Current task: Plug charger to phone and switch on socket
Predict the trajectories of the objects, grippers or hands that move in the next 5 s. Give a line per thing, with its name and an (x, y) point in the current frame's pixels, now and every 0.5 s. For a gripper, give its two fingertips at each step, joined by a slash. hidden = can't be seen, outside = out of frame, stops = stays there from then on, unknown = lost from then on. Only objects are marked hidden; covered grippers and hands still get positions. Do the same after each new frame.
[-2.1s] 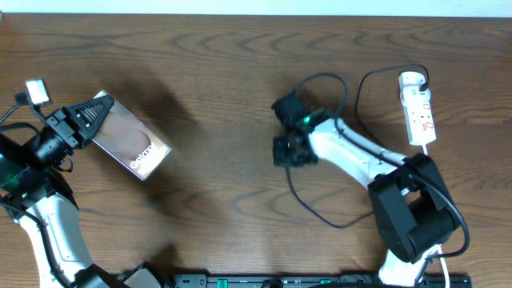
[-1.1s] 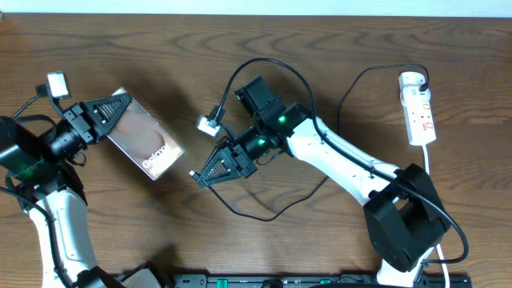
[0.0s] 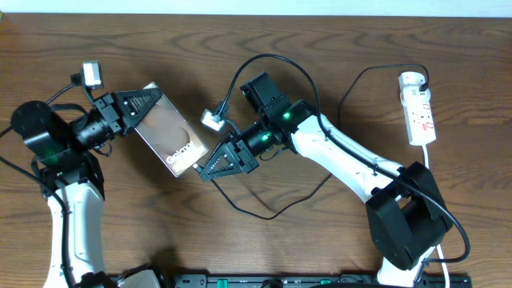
Galaxy smartphone: (170, 130) (171, 129) (171, 128) (171, 128) (171, 129) (169, 126) (165, 120) stops
robot's left gripper: (159, 92)/(159, 92) (161, 92)/(161, 92) (160, 91)/(160, 91) (161, 91)/(161, 91) (161, 92)/(161, 92) (158, 90)/(158, 90) (152, 83)/(152, 82) (153, 82)/(153, 82) (147, 83)/(148, 83) stops
robot's right gripper: (203, 175)/(203, 175) (203, 175)/(203, 175) (203, 175)/(203, 175) (203, 175)/(203, 175) (203, 175)/(203, 175) (200, 171)/(200, 171) (195, 163)/(195, 163) (195, 163)/(195, 163) (202, 153)/(202, 153) (202, 153)/(202, 153) (200, 157)/(200, 157)

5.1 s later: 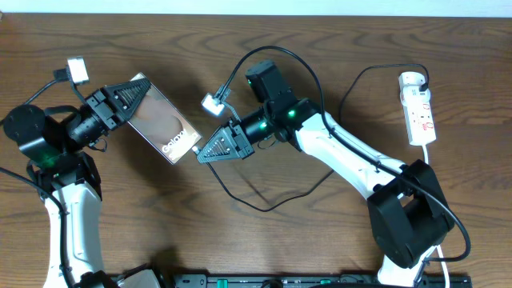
black charger cable: (322, 150) (322, 150) (322, 150) (329, 153) (353, 153) (367, 158) stops
robot's left gripper: (147, 82)/(147, 82) (147, 82)/(147, 82) (147, 82)/(147, 81) (135, 75)/(135, 75) (135, 77)/(136, 77) stops
robot's right gripper: (199, 158)/(199, 158) (199, 158)/(199, 158) (199, 158)/(199, 158) (205, 159)/(205, 159) (273, 155)/(273, 155) (297, 169)/(297, 169) (297, 169)/(297, 169) (284, 168)/(309, 168) (285, 169)/(304, 169) (284, 174)/(303, 174) (288, 173)/(297, 173)

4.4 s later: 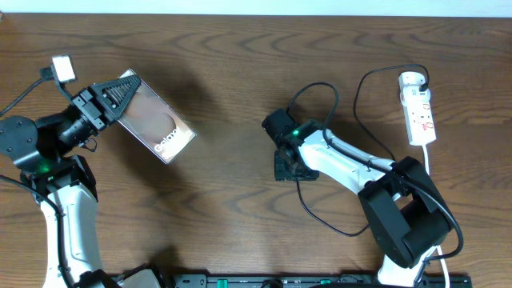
black charger cable: (368, 160) (368, 160) (368, 160) (367, 160) (351, 160) (333, 159) (321, 154) (319, 152) stops
robot's left gripper: (137, 79)/(137, 79) (137, 79)/(137, 79) (137, 79)/(138, 79) (138, 79)/(138, 79) (138, 80)/(138, 80) (139, 81)/(139, 81) (140, 83)/(140, 83) (140, 83)/(140, 83) (140, 83)/(140, 83) (140, 83)/(141, 83) (148, 82)/(148, 82)
robot's right gripper: (284, 174)/(303, 174) (287, 173)/(297, 173) (290, 173)/(294, 173) (291, 174)/(291, 174) (244, 175)/(244, 175) (218, 191)/(218, 191) (199, 177)/(199, 177) (194, 170)/(194, 170) stops

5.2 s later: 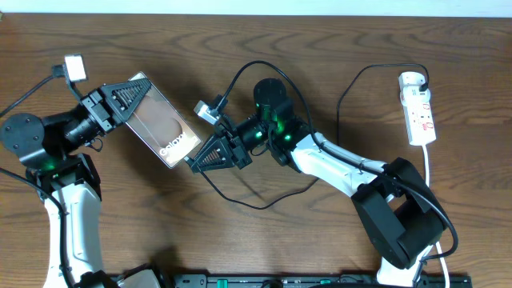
Galaxy smartphone: (162, 120) (162, 120) (164, 119) (167, 117) (174, 117) (169, 122) (141, 134) (149, 171) (155, 184) (171, 180) (176, 180)
black charger cable: (318, 151) (318, 150) (318, 149) (319, 149) (320, 150) (319, 152) (313, 153) (317, 165) (322, 169) (327, 169) (329, 169)
robot's left gripper: (148, 82)/(148, 82) (148, 83)/(148, 83) (149, 83)/(149, 83) (157, 79)/(157, 79) (163, 81)/(163, 81) (164, 84)/(164, 84) (116, 100)/(115, 100) (137, 153)/(137, 152) (139, 157)/(140, 156) (163, 148)/(163, 148) (165, 158)/(166, 157)
robot's right gripper: (193, 168)/(193, 168) (195, 164)/(195, 164) (196, 163)/(196, 163) (198, 160)/(198, 160) (200, 157)/(198, 153) (201, 160)/(194, 145) (213, 143)/(208, 131) (227, 127)/(237, 130) (252, 132)/(278, 136) (283, 120)/(318, 120) (289, 121)/(326, 122)

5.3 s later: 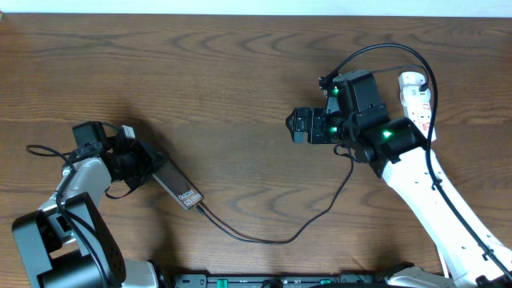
Galaxy smartphone: (174, 181) (176, 183) (178, 185) (180, 189) (185, 188) (190, 187) (197, 185) stops
robot's left gripper: (164, 159)/(165, 158) (164, 160)/(165, 159) (167, 166)/(168, 165) (170, 172)/(170, 171) (168, 172)/(172, 167) (169, 175)/(174, 167) (171, 180)/(177, 170) (161, 180)/(172, 159) (147, 138)/(161, 121) (142, 130)/(159, 119) (143, 130)/(159, 118)
robot's right gripper: (289, 121)/(326, 122) (289, 121)/(326, 122) (289, 121)/(327, 122) (289, 122)/(327, 122) (289, 122)/(327, 122) (290, 122)/(327, 123) (290, 123)/(327, 123) (291, 122)/(328, 123) (332, 104)/(369, 116) (431, 91)/(460, 114) (428, 94)/(458, 105)

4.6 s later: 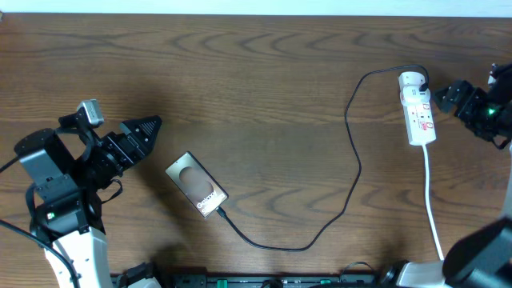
robot's right gripper: (434, 94)/(463, 114) (427, 93)/(457, 104) (412, 94)/(438, 104) (398, 93)/(424, 102) (397, 95)/(425, 103) (401, 100)/(431, 110) (401, 97)/(429, 107) (400, 97)/(428, 106) (398, 96)/(425, 104) stops

